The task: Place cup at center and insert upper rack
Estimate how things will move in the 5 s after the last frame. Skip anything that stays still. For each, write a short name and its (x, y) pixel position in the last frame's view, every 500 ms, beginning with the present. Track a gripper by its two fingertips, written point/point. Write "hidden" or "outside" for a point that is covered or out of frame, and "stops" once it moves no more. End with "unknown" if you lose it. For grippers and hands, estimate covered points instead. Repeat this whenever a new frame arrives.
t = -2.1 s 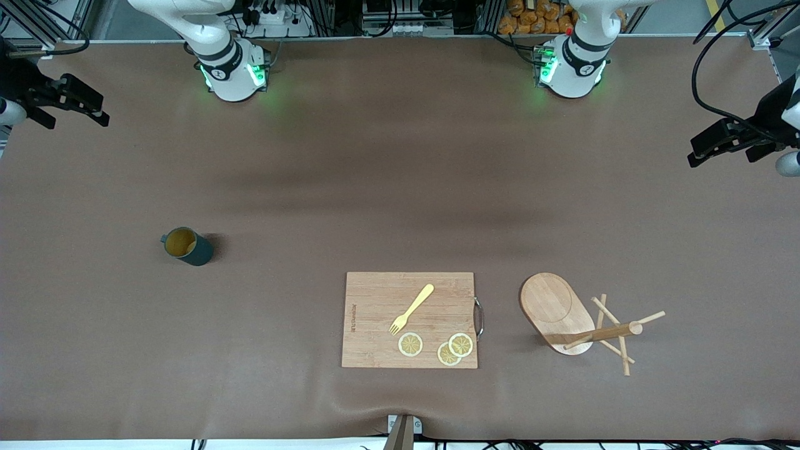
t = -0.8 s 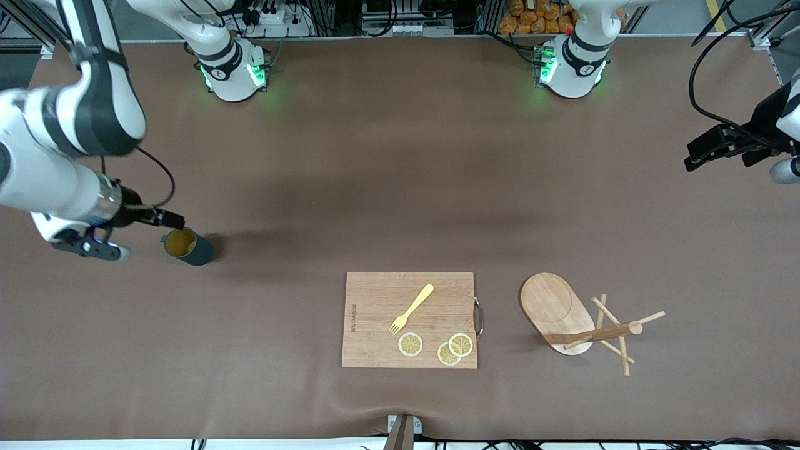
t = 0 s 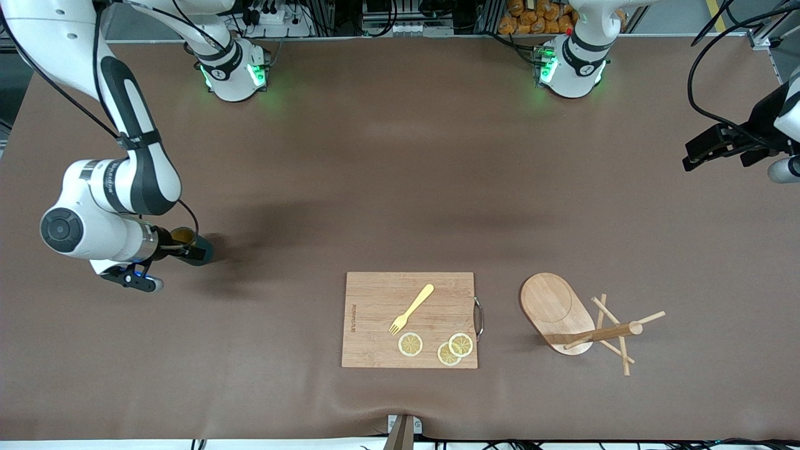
dark green cup: (188, 246) (188, 246) (220, 232) (253, 218) (297, 200) (376, 167) (411, 163) (417, 167) stops
robot's left gripper: (686, 167)/(740, 163) (685, 168)/(738, 163) (684, 168)/(737, 163) (682, 168)/(735, 164) (680, 171)/(732, 167) (675, 185)/(727, 181) (670, 192)/(721, 188) (661, 195)/(711, 192) (643, 197)/(693, 195) (635, 195)/(684, 193) (628, 188)/(678, 184)
robot's right gripper: (169, 244)/(201, 253) (178, 246)/(202, 253) (193, 250)/(195, 250) (213, 239)/(215, 240) (306, 199)/(308, 200) (386, 163)/(387, 164) (416, 164)/(417, 165) (417, 176)/(418, 177) (422, 169)/(422, 170) (427, 170)/(428, 171) (430, 171)/(430, 172)

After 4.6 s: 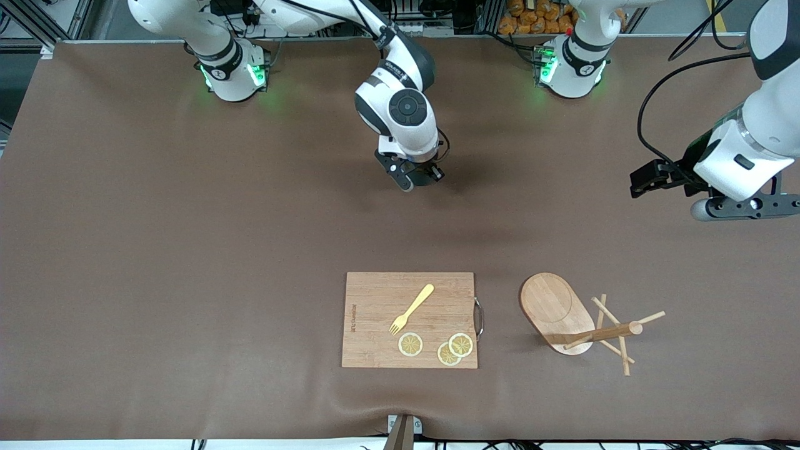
robot's left gripper: (633, 194)/(683, 192) (628, 187)/(678, 183) (632, 178)/(682, 172) (610, 162)/(659, 151) (526, 142)/(570, 123) (456, 130)/(493, 104) (411, 144)/(437, 116) (395, 151)/(417, 126) (393, 158)/(414, 136) (397, 162)/(417, 140) (402, 164)/(418, 148)
robot's right gripper: (428, 170)/(428, 171) (429, 171)/(431, 172) (426, 159)/(441, 179) (391, 159)/(417, 183) (292, 170)/(326, 190) (187, 167)/(229, 175) (112, 152)/(157, 148) (91, 142)/(139, 137) (88, 139)/(136, 133) (91, 140)/(139, 134) (83, 144)/(133, 139)

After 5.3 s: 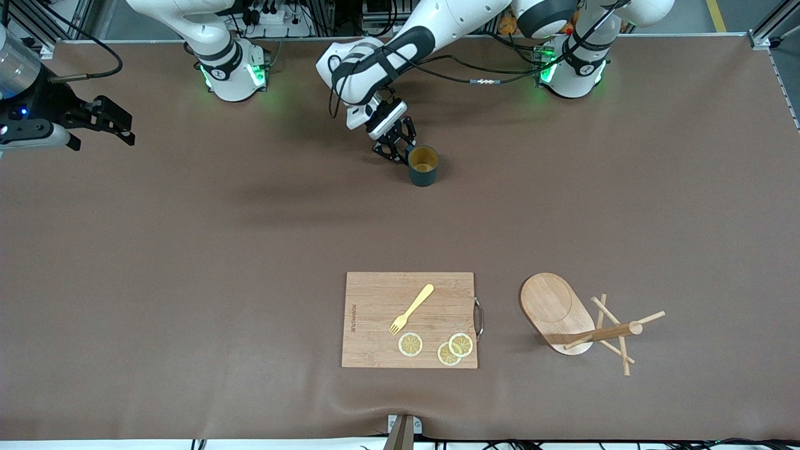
dark green cup: (422, 165) (421, 167) (428, 190) (434, 213) (462, 234) (509, 253) (554, 272) (571, 278) (571, 282) (567, 284) (575, 294)
robot's left gripper: (405, 162)/(416, 151) (408, 165)/(414, 158) (404, 171)/(409, 166) (409, 200)/(414, 194) (434, 233)/(440, 226) (501, 256)/(506, 248) (531, 258)/(535, 249) (554, 261)/(557, 252) (563, 268)/(566, 259) (559, 268)/(561, 260) (574, 281)/(575, 273)
robot's right gripper: (81, 146)/(131, 141) (80, 146)/(130, 141) (89, 152)/(138, 147) (75, 166)/(123, 163) (69, 163)/(117, 161) (72, 162)/(121, 160) (64, 151)/(114, 149) (70, 156)/(119, 155) (73, 162)/(122, 161) (53, 160)/(100, 162) (52, 159)/(99, 162)

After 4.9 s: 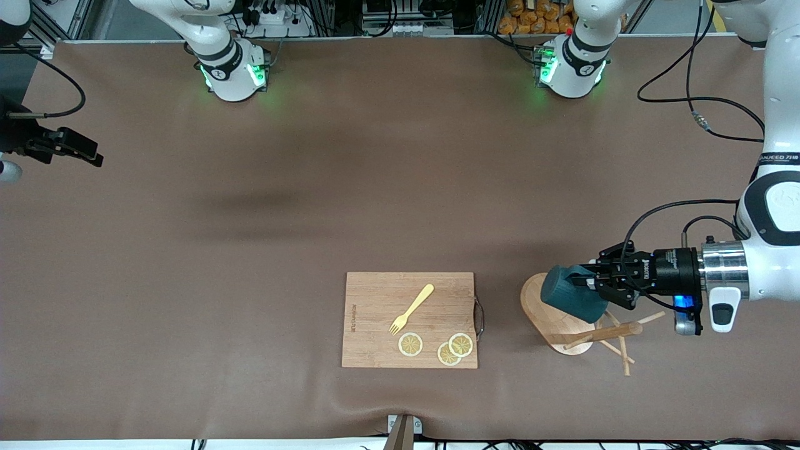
dark green cup: (574, 292) (580, 299) (584, 304) (587, 309) (589, 310) (591, 311) (593, 311) stops
robot's left gripper: (573, 280)/(574, 272) (579, 285)/(580, 277) (592, 293)/(591, 285) (593, 296)/(591, 288) (594, 300)/(592, 292) (595, 301)/(593, 293) (600, 301)/(598, 293) (615, 313)/(604, 284) (660, 302)/(642, 264) (692, 280)/(673, 241) (670, 257)/(676, 227)

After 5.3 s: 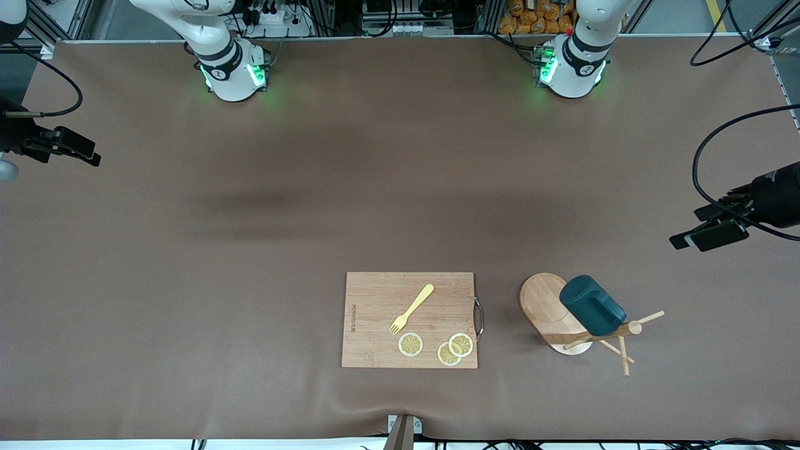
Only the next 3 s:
robot's left gripper: (673, 244)/(695, 218) (694, 225)/(739, 210) (698, 196)/(749, 181) (696, 183)/(743, 171) (699, 173)/(748, 162) (681, 167)/(731, 159) (670, 162)/(722, 157)

